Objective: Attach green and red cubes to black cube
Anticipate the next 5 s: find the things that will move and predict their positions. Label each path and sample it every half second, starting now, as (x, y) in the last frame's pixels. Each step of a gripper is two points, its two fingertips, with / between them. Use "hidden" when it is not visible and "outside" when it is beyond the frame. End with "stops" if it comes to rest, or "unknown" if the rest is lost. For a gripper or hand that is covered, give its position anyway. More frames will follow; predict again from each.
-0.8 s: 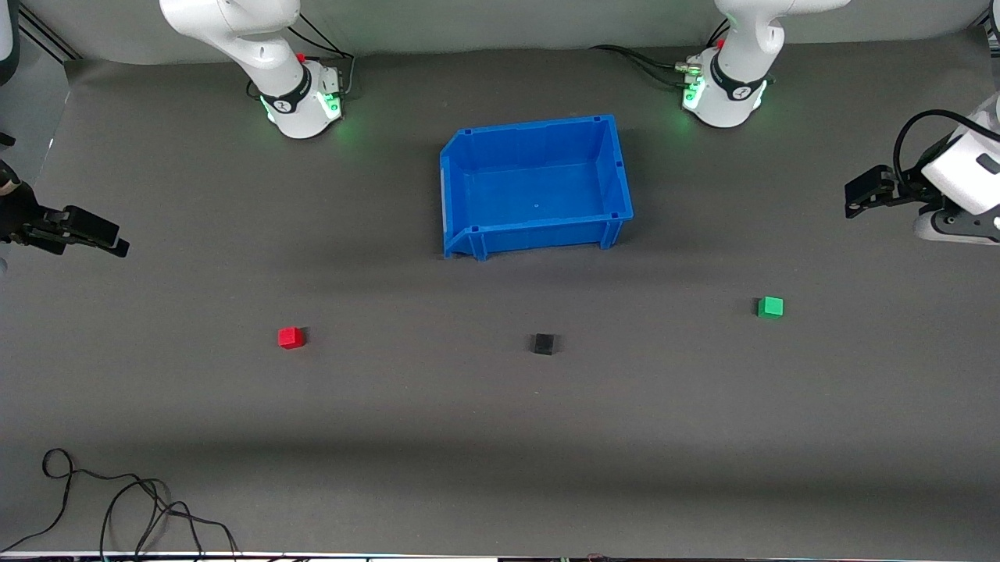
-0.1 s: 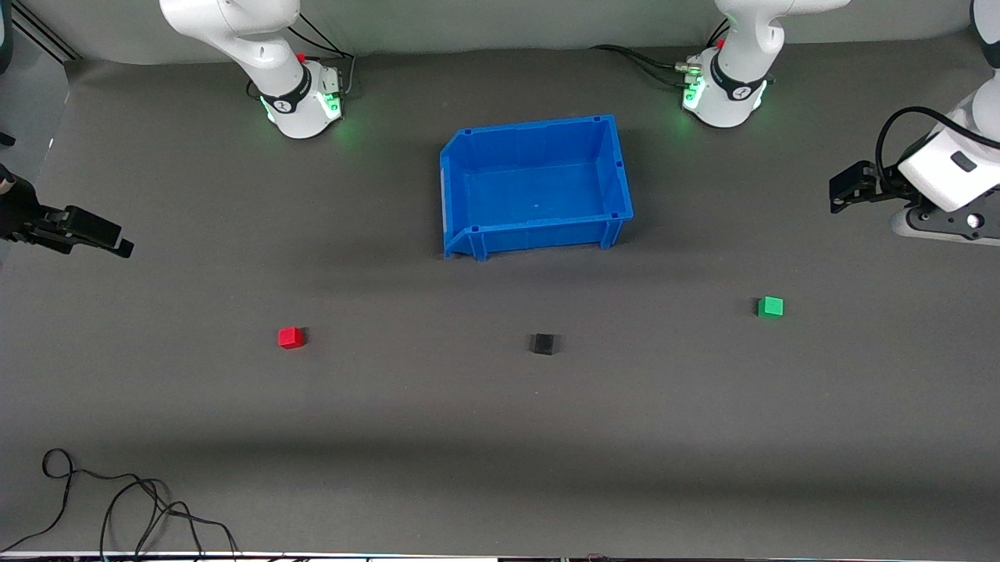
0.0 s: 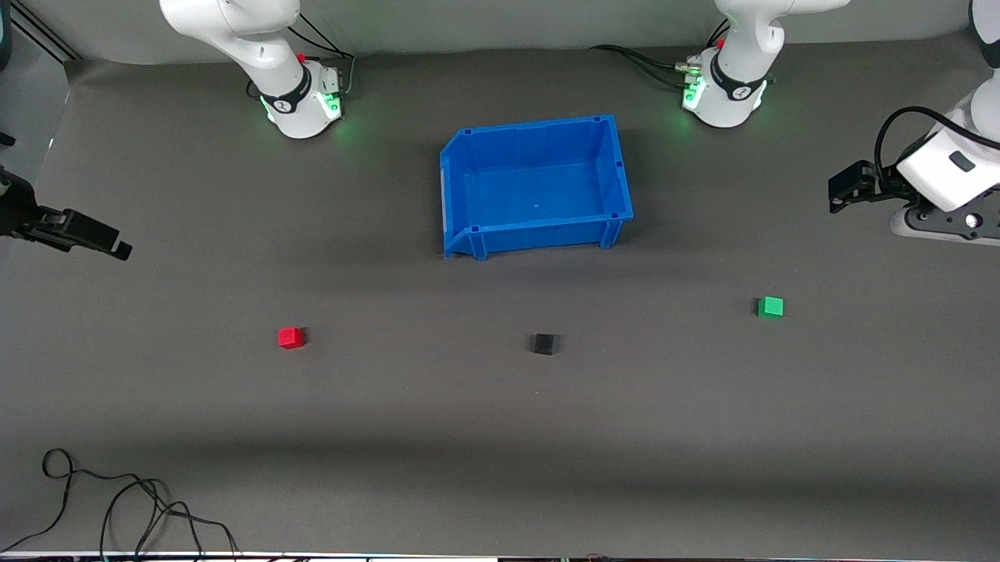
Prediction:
red cube: (291, 337) (291, 337) (291, 337) (291, 337) (291, 337) (292, 340) (293, 343) (298, 347) (398, 349) (474, 345) (511, 340)
green cube: (770, 308) (770, 308) (770, 308) (770, 308) (770, 308) (760, 314) (749, 322) (736, 329) (659, 331) (598, 331) (576, 342)
robot's left gripper: (834, 207)/(902, 214) (838, 208)/(905, 214) (832, 249)/(889, 250) (788, 286)/(836, 286) (750, 304)/(787, 307) (746, 308)/(777, 312) (759, 317)/(775, 318) (731, 341)/(745, 332) (656, 348)/(662, 333) (587, 339)/(589, 323) (577, 355)/(576, 339)
robot's right gripper: (74, 245)/(126, 254) (121, 238)/(134, 288) (209, 274)/(209, 325) (267, 311)/(264, 354) (284, 320)/(282, 359) (288, 323)/(287, 355) (289, 331)/(289, 348) (296, 340)/(295, 358) (402, 340)/(400, 359) (483, 338)/(478, 355) (513, 333)/(507, 350)

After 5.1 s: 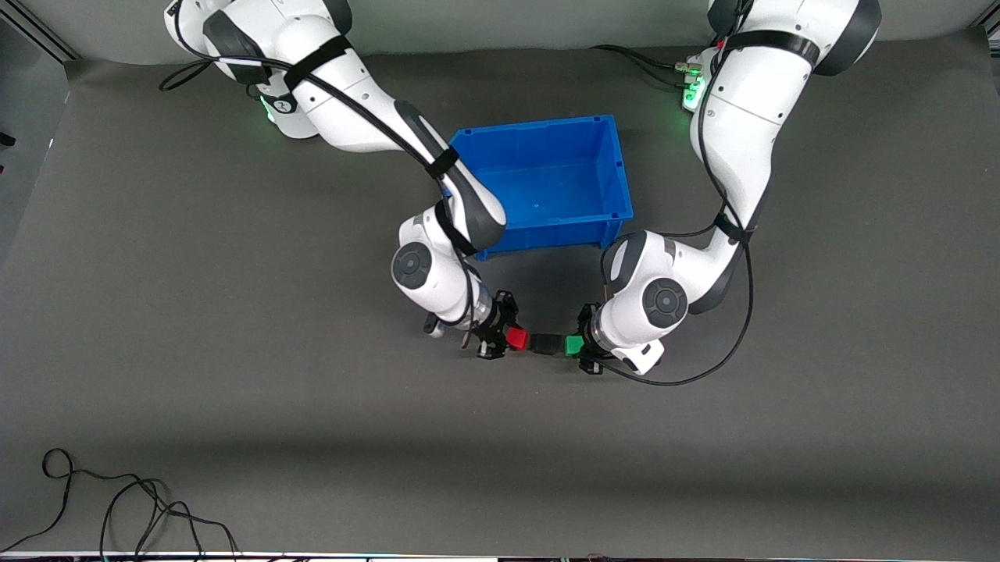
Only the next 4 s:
robot's left gripper: (574, 356)/(574, 340) (566, 353)/(565, 337) (568, 360)/(569, 332) (625, 377)/(632, 333) (734, 351)/(762, 312) (837, 283)/(886, 260) (870, 231)/(937, 231) (873, 223)/(942, 226) (872, 221)/(941, 225)
robot's right gripper: (518, 331)/(513, 348) (527, 332)/(523, 349) (529, 332)/(525, 349) (529, 330)/(523, 366) (468, 320)/(475, 366) (314, 269)/(347, 311) (163, 246)/(212, 269) (54, 250)/(116, 254) (52, 246)/(113, 250)

